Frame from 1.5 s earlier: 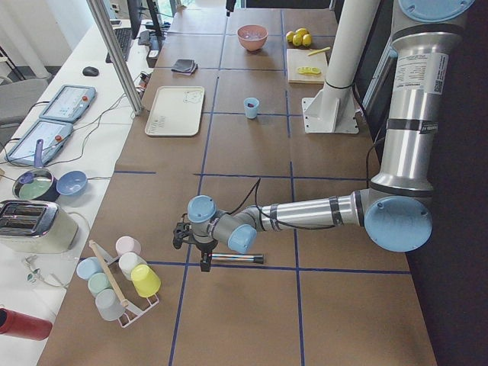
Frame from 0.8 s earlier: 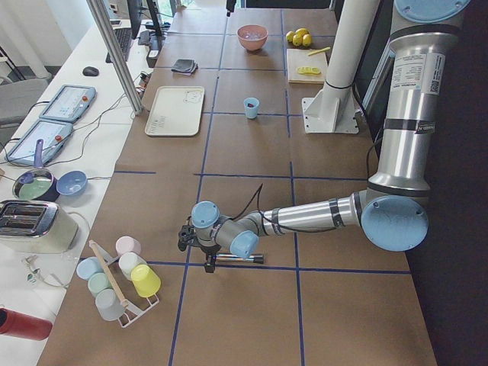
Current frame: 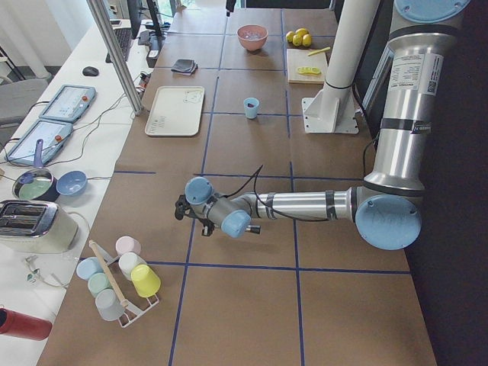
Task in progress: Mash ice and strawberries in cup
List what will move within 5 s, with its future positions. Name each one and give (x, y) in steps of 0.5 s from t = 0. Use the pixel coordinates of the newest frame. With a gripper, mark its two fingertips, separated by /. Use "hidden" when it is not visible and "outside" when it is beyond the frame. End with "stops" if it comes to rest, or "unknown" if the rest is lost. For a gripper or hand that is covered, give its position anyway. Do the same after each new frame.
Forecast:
steel muddler with black tip: (233, 226) (235, 173) (237, 120) (241, 78) (249, 78) (250, 83) (250, 88) (248, 92) (241, 89) (232, 84) (224, 79)
robot's left gripper: (212, 229)/(214, 222) (203, 152)/(206, 147) (223, 90)/(227, 86) (230, 64)/(235, 61) (241, 56)/(246, 54) (245, 63)/(250, 62) (243, 68)/(248, 66) (241, 73)/(247, 72) (241, 75)/(247, 73) (238, 61)/(243, 59) (213, 59)/(219, 58)

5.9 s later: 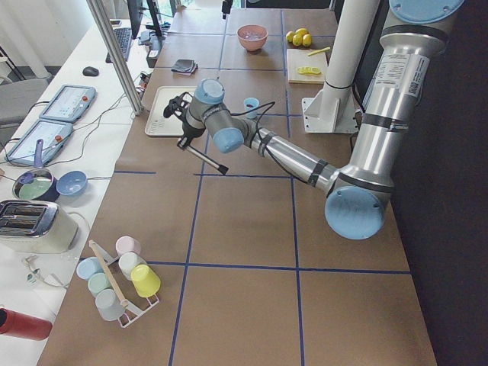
steel muddler with black tip: (204, 158) (222, 205) (231, 230) (233, 240) (235, 250) stops
robot's left gripper: (183, 150)/(187, 145) (205, 213)/(207, 207) (207, 243)/(208, 237) (209, 254)/(210, 248) (213, 260)/(214, 253) (215, 258)/(216, 252) (215, 259)/(217, 249) (212, 240)/(216, 223) (202, 222)/(211, 201) (206, 237)/(212, 211) (223, 255)/(226, 227)
robot's right gripper: (224, 21)/(228, 16) (225, 22)/(229, 17) (225, 22)/(229, 17) (225, 22)/(229, 17) (225, 22)/(229, 17) (226, 23)/(230, 17) (226, 23)/(230, 17) (225, 21)/(229, 16) (226, 11)/(229, 5) (232, 7)/(233, 1) (239, 7)/(239, 1)

